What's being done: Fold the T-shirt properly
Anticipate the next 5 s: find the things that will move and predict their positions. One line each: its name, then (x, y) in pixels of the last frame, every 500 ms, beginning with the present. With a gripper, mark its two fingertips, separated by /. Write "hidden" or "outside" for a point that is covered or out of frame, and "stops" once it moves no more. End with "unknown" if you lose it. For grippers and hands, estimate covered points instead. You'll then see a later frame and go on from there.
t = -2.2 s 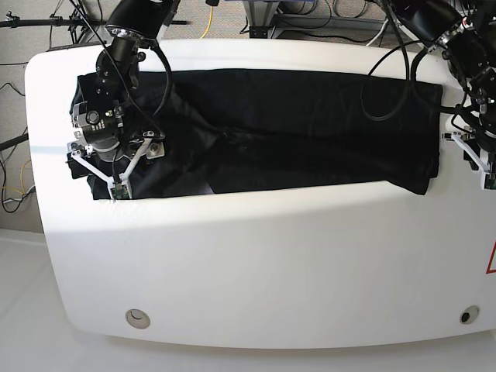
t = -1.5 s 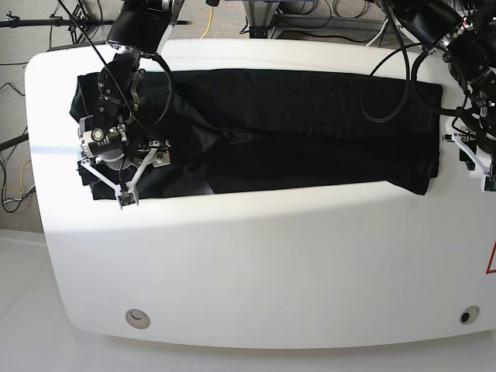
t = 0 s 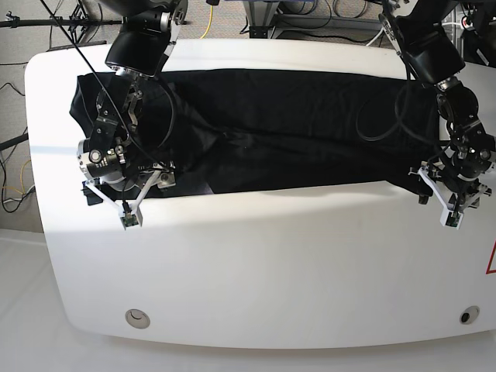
robot's left gripper: (445, 210)/(421, 203) (455, 210)/(427, 205) (436, 217)/(413, 212) (433, 205)/(411, 201) (425, 193)/(402, 189) (428, 199)/(397, 193) (406, 191)/(401, 190) (417, 203)/(417, 203) (433, 212)/(419, 208) (450, 212)/(424, 203) (443, 182)/(438, 179)
robot's right gripper: (162, 185)/(118, 193) (166, 164)/(123, 173) (165, 167)/(122, 175) (165, 165)/(122, 174) (166, 163)/(123, 172) (166, 162)/(123, 171) (167, 161)/(124, 171) (167, 161)/(124, 171) (167, 162)/(124, 171) (168, 166)/(124, 176) (165, 171)/(122, 184)

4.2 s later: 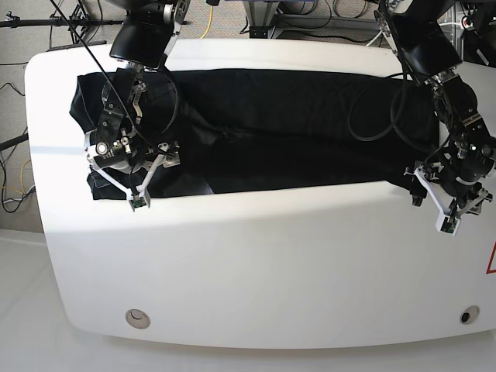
robot's left gripper: (445, 215)/(416, 206) (454, 192)/(431, 182) (438, 180)/(437, 180) (426, 186)/(413, 182) (435, 190)/(412, 183) (430, 187)/(406, 180) (422, 188)/(399, 181) (407, 189)/(403, 187) (411, 188)/(404, 186) (409, 183)/(405, 181) (408, 182)/(404, 181)
robot's right gripper: (167, 163)/(124, 173) (170, 165)/(127, 176) (155, 168)/(113, 179) (160, 166)/(117, 179) (159, 168)/(117, 179) (159, 171)/(117, 183) (162, 168)/(120, 181) (161, 166)/(119, 178) (160, 162)/(118, 174) (160, 162)/(118, 175) (161, 175)/(118, 187)

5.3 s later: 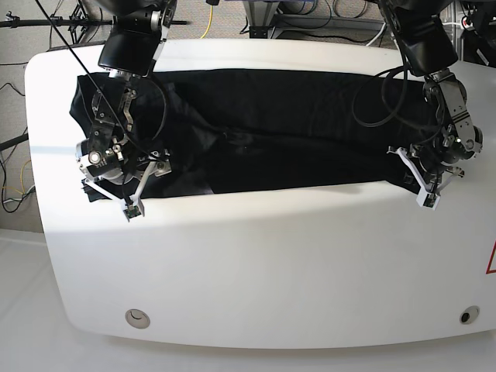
robot's left gripper: (407, 183)/(406, 182) (410, 184)/(408, 184) (413, 194)/(411, 193) (413, 194)/(411, 193) (414, 192)/(411, 191) (415, 190)/(412, 189) (417, 189)/(415, 188) (418, 192)/(416, 191) (390, 171)/(387, 170) (444, 182)/(441, 182) (476, 152)/(473, 152)
robot's right gripper: (157, 174)/(115, 187) (131, 172)/(89, 186) (112, 191)/(74, 196) (108, 213)/(71, 216) (129, 190)/(94, 192) (139, 187)/(102, 190) (151, 188)/(114, 189) (152, 189)/(115, 192) (173, 179)/(137, 184) (170, 175)/(134, 180) (175, 179)/(140, 184)

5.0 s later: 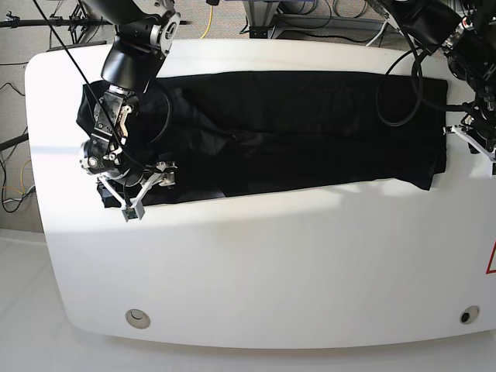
robot's left gripper: (476, 152)/(473, 152) (475, 119)/(458, 121) (484, 128)/(459, 133) (475, 142)/(451, 145) (445, 140)/(423, 144) (447, 146)/(425, 150) (443, 147)/(422, 151) (424, 154)/(405, 157) (413, 150)/(412, 150) (411, 156)/(409, 156) (369, 169)/(367, 169)

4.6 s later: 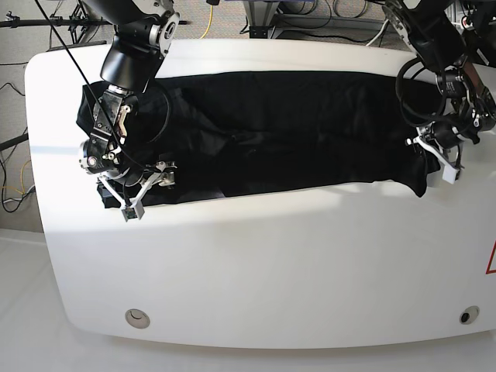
black T-shirt: (257, 135) (248, 136) (246, 139) (260, 150) (246, 149) (230, 148) (219, 147) (215, 146) (212, 144) stops
robot's left gripper: (405, 159)/(404, 160) (361, 169)/(360, 170) (362, 185)/(360, 185) (387, 205)/(385, 205) (367, 198)/(365, 197) (324, 208)/(322, 208) (294, 208)/(292, 207) (279, 187)/(277, 186) (263, 185)/(262, 185) (240, 176)/(239, 175) (242, 174)/(233, 168)

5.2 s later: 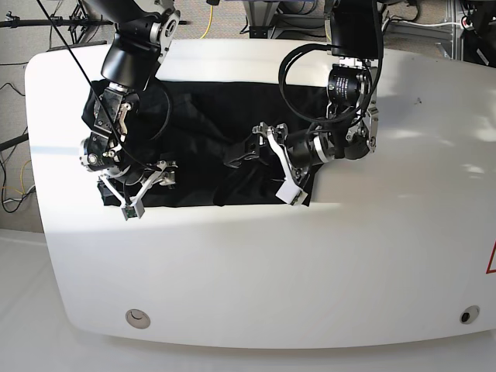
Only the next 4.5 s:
robot's left gripper: (244, 175)/(229, 165) (221, 167)/(206, 152) (213, 179)/(198, 162) (241, 200)/(226, 179) (284, 192)/(267, 175) (278, 171)/(261, 154) (291, 168)/(273, 152) (298, 169)/(280, 150) (291, 173)/(275, 151) (290, 174)/(275, 152)

